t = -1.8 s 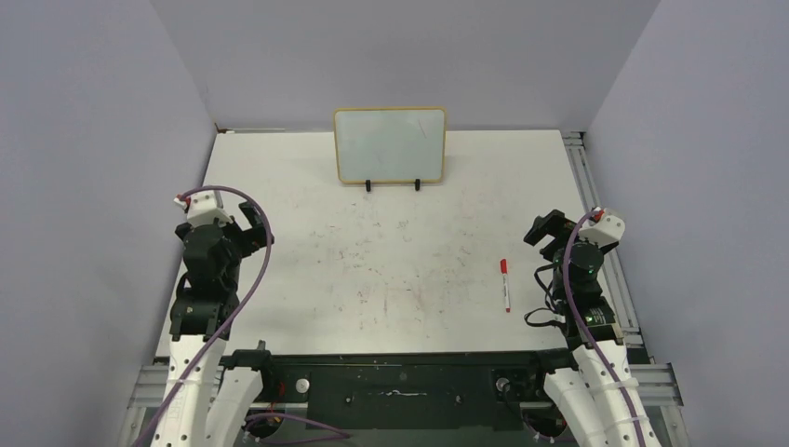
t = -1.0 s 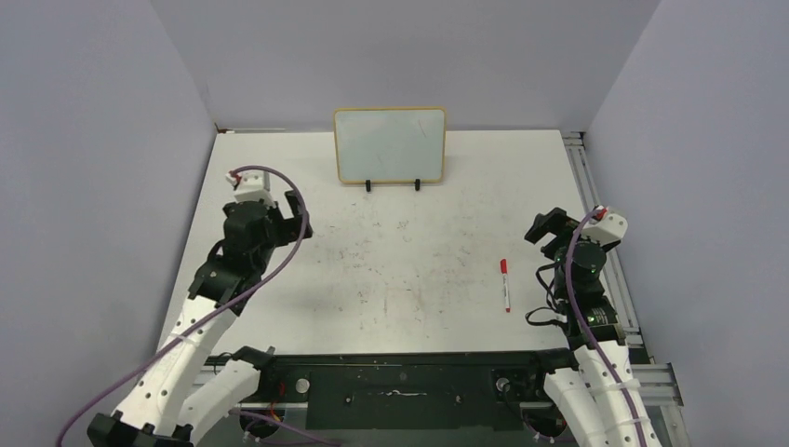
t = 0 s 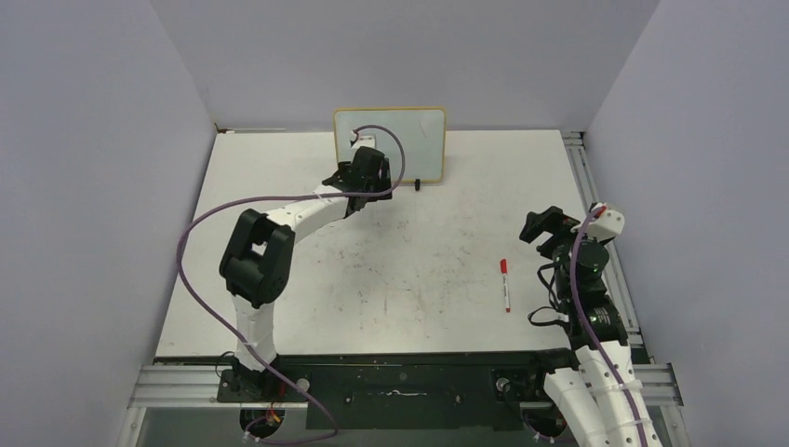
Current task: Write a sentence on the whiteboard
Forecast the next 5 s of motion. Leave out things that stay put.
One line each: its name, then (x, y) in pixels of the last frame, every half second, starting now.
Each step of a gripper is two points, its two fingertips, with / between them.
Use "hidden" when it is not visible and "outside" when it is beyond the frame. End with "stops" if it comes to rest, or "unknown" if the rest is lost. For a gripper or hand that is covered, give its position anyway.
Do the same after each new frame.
yellow-framed whiteboard: (390, 146) (390, 146) (390, 146) (390, 146) (389, 146) (388, 146) (383, 153) (373, 169) (374, 192) (388, 216) (397, 231)
robot's left gripper: (358, 190)/(383, 189) (357, 191)/(375, 189) (361, 187)/(372, 186) (364, 185)/(370, 185) (363, 185)/(370, 185) (364, 186)/(368, 185) (359, 192)/(364, 191) (350, 211)/(355, 210) (349, 233)/(354, 233) (363, 256)/(368, 255) (371, 273)/(376, 273)
robot's right gripper: (531, 214)/(566, 228) (528, 212)/(563, 226) (525, 210)/(560, 224) (524, 209)/(559, 223) (524, 209)/(558, 223) (524, 209)/(558, 223) (522, 210)/(556, 223) (521, 209)/(555, 223) (519, 217)/(552, 231) (517, 223)/(549, 237) (515, 225)/(547, 239)

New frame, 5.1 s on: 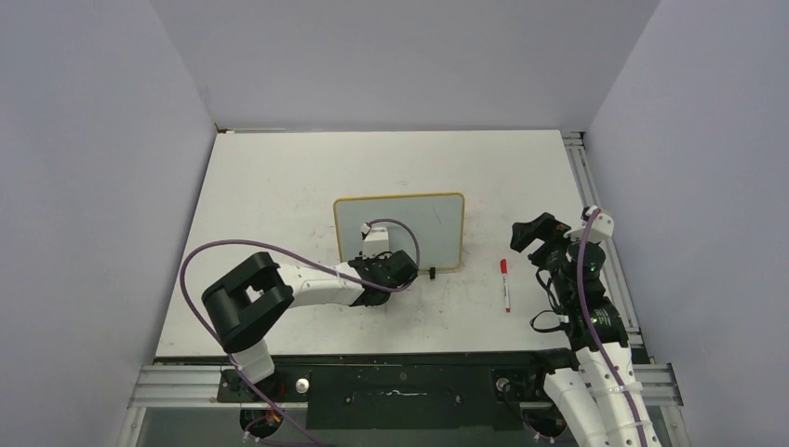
white marker pen: (505, 288) (505, 288) (505, 288) (505, 288) (505, 288) (505, 288) (505, 288) (505, 287) (504, 284) (504, 278) (505, 269)
red marker cap: (503, 265) (503, 265) (503, 265) (503, 265) (503, 265) hidden hidden hidden hidden hidden (510, 249)
robot's left gripper: (373, 277)/(378, 276) (376, 288)/(381, 287) (374, 296)/(386, 296) (365, 299)/(398, 299) (345, 266)/(384, 272) (285, 230)/(326, 232) (283, 232)/(323, 235) (285, 233)/(325, 236) stops
robot's right gripper: (515, 225)/(547, 239) (514, 227)/(546, 241) (514, 230)/(545, 244) (513, 233)/(545, 246) (513, 241)/(547, 256) (493, 265)/(523, 279) (495, 278)/(522, 293) (485, 287)/(506, 295) (491, 288)/(508, 294) (496, 287)/(501, 289) (502, 271)/(506, 272)

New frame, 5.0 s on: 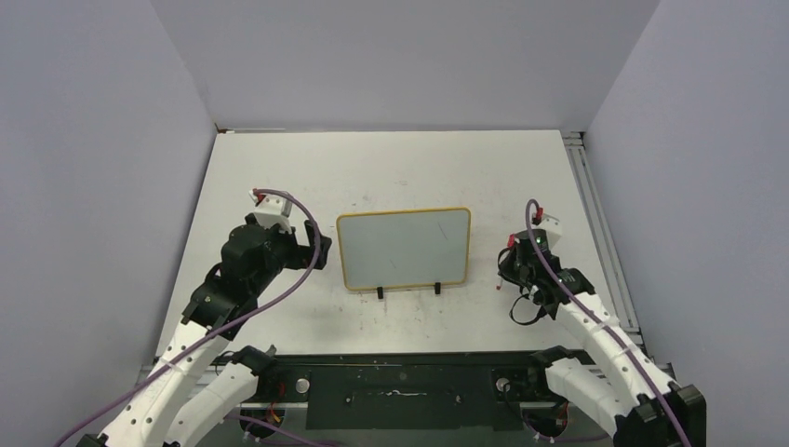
white marker pen: (505, 264) (480, 230) (424, 256) (392, 290) (392, 288) (392, 286) (393, 283) (393, 284) (392, 282) (388, 271) (386, 260)
red marker cap: (510, 242) (480, 202) (411, 230) (373, 273) (372, 271) (372, 268) (372, 266) (371, 268) (367, 265) (360, 254) (355, 245)
robot's left gripper: (291, 232)/(330, 238) (316, 227)/(347, 232) (379, 248)/(398, 256) (375, 252)/(392, 254) (368, 257)/(381, 258) (363, 257)/(379, 256) (368, 264)/(377, 262) (371, 263)/(378, 261) (367, 259)/(372, 257) (367, 254)/(369, 253) (357, 232)/(358, 231)
robot's right gripper: (502, 266)/(507, 268) (479, 233)/(483, 233) (426, 259)/(428, 257) (392, 296)/(394, 292) (394, 294)/(396, 290) (392, 295)/(395, 291) (392, 286)/(394, 282) (389, 287)/(391, 283) (389, 286)/(392, 282) (382, 290)/(403, 263) (395, 269)/(416, 248)

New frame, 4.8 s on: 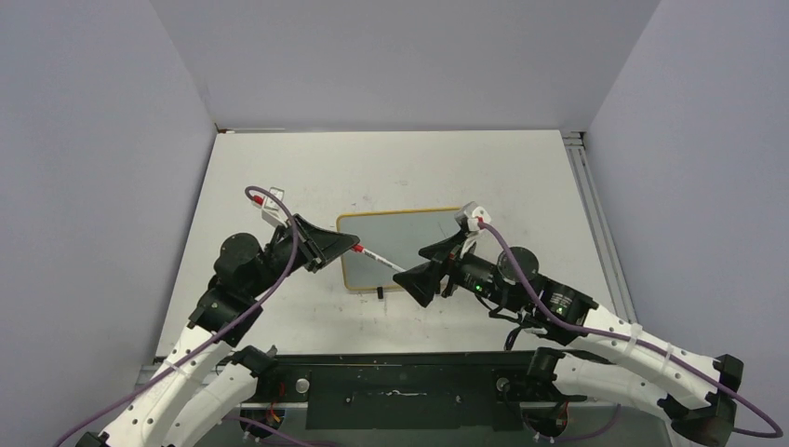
white marker pen: (386, 263) (387, 255) (387, 252) (387, 253) (387, 253) (387, 253) (387, 254) (388, 257) (387, 255) (387, 253) (420, 243)
red marker cap: (355, 247) (355, 240) (355, 238) (355, 240) (355, 240) (354, 240) (355, 241) (355, 242) (341, 229) (326, 215) (314, 247)
robot's left gripper: (356, 238)/(357, 237) (357, 229)/(358, 228) (357, 228)/(357, 227) (357, 228)/(357, 228) (356, 228)/(357, 228) (355, 228)/(356, 228) (355, 228)/(356, 228) (355, 229)/(356, 229) (352, 229)/(353, 228) (326, 202)/(326, 202) (301, 226)/(305, 225)
robot's right gripper: (394, 275)/(419, 250) (397, 250)/(409, 236) (384, 255)/(389, 242) (379, 261)/(382, 250) (375, 262)/(378, 253) (376, 255)/(378, 251) (378, 254)/(380, 251) (379, 256)/(381, 253) (379, 258)/(381, 255) (385, 257)/(386, 254) (413, 244)/(417, 241)

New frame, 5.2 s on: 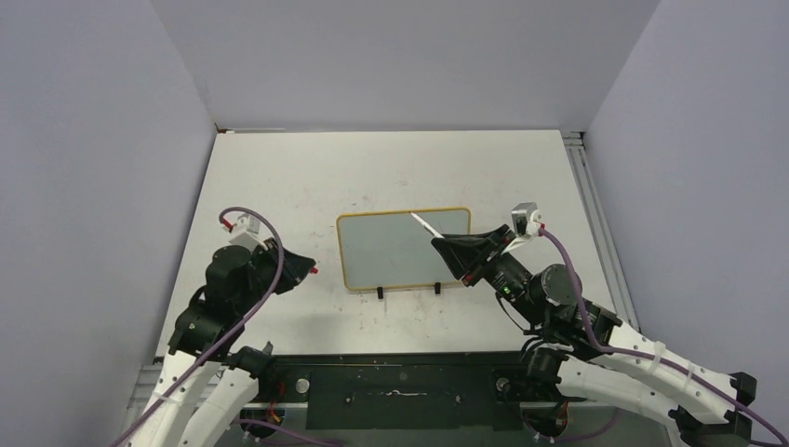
red marker cap: (309, 269) (318, 304) (315, 308) (314, 315) hidden hidden hidden (311, 314) (311, 314) hidden hidden
robot's left gripper: (309, 261)/(313, 260) (317, 301)/(321, 299) (312, 304)/(316, 302) (310, 311)/(316, 308) (294, 303)/(318, 294) (335, 293)/(358, 293) (370, 287)/(387, 287) (377, 292)/(388, 291) (377, 293)/(383, 293) (379, 296)/(384, 296) (386, 306)/(391, 306)

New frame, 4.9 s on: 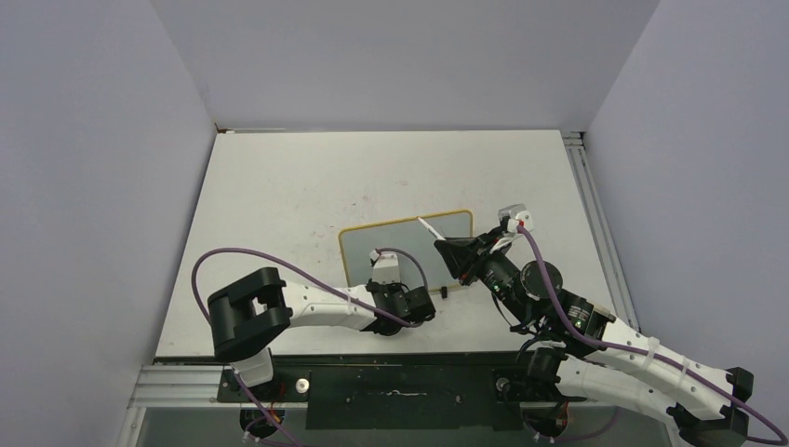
white marker pen: (444, 241) (446, 240) (446, 240) (450, 240) (454, 241) (434, 248) (410, 256) (386, 265) (380, 265) stops
robot's left gripper: (385, 304)/(390, 304) (387, 310)/(396, 309) (385, 310)/(404, 309) (386, 293)/(409, 297) (364, 249)/(386, 256) (310, 212)/(334, 215) (326, 235)/(342, 241) (339, 243)/(349, 247) (342, 244)/(349, 247) stops
robot's right gripper: (437, 241)/(442, 239) (440, 240)/(445, 238) (440, 240)/(445, 238) (441, 243)/(446, 241) (446, 241)/(451, 239) (438, 244)/(443, 242) (395, 266)/(400, 263) (375, 267)/(380, 264) (374, 264)/(378, 261) stops

